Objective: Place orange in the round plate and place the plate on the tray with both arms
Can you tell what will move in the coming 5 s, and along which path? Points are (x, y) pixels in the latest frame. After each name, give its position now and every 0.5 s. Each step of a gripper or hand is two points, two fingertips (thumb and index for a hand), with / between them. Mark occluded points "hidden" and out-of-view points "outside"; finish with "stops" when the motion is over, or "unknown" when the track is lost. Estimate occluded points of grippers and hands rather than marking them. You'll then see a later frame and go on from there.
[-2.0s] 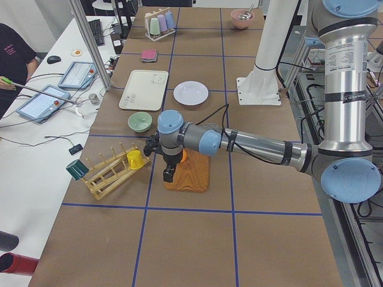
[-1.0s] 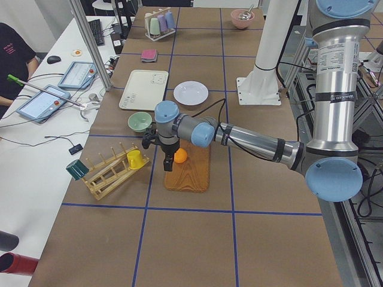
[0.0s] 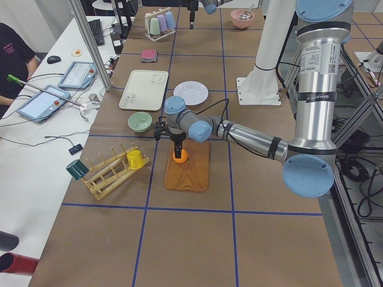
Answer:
orange: (180, 156) (180, 156) (180, 156) (180, 157) (181, 140) (182, 121) (183, 102) (187, 99) (191, 96) stops
left gripper: (178, 158)/(179, 153) (178, 161)/(179, 154) (177, 163)/(178, 155) (178, 165)/(179, 157) (180, 148)/(180, 140) (182, 128)/(181, 121) (184, 108)/(181, 101) (189, 103)/(185, 98) (193, 99)/(189, 94) (192, 98)/(188, 94) (188, 98)/(185, 94)
right gripper: (191, 29)/(192, 26) (193, 42)/(194, 38) (195, 50)/(196, 47) (196, 51)/(196, 47) (196, 57)/(196, 53) (196, 64)/(197, 60) (196, 71)/(197, 68) (197, 72)/(197, 68) (197, 73)/(197, 69) (197, 74)/(198, 71) (197, 76)/(198, 73)
person's left-side hand: (11, 99)/(14, 102) (15, 84)/(18, 87) (20, 63)/(23, 68) (50, 57)/(54, 61) (44, 65)/(48, 69) (33, 75)/(36, 78) (22, 85)/(24, 88) (18, 89)/(21, 91) (15, 93)/(19, 95) (11, 83)/(16, 88) (9, 77)/(15, 83)
person's right-side hand: outside outside (89, 19)/(95, 17) (93, 24)/(99, 23) (68, 31)/(71, 31) (38, 38)/(37, 40) (7, 45)/(3, 49) outside outside outside outside

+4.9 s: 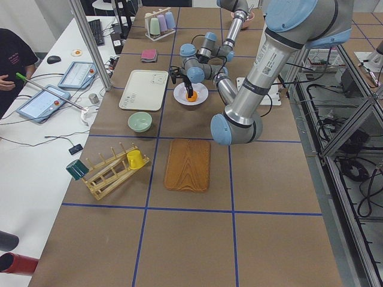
orange: (191, 96) (190, 97) (188, 98) hidden hidden hidden (143, 88) (145, 89) stops
round white plate: (191, 93) (190, 95) (188, 97) (179, 87) (167, 77) (158, 81) (149, 85) stops
left gripper: (191, 97)/(187, 93) (181, 100)/(179, 95) (172, 102)/(171, 97) (166, 108)/(166, 104) (161, 117)/(162, 112) (159, 125)/(160, 120) (156, 133)/(158, 128) (156, 134)/(158, 128) (157, 138)/(159, 132) (158, 151)/(161, 146) (163, 168)/(166, 163)
right gripper: (197, 75)/(198, 72) (196, 78)/(197, 75) (195, 81)/(196, 78) (187, 75)/(188, 74) (176, 69)/(178, 70) (168, 72)/(169, 74) (159, 76)/(160, 78) (162, 75)/(164, 77) (166, 68)/(168, 69) (173, 46)/(174, 45) (178, 27)/(179, 24)
person's left-side hand: (8, 76)/(14, 83) (11, 78)/(17, 84) (14, 80)/(20, 86) stops

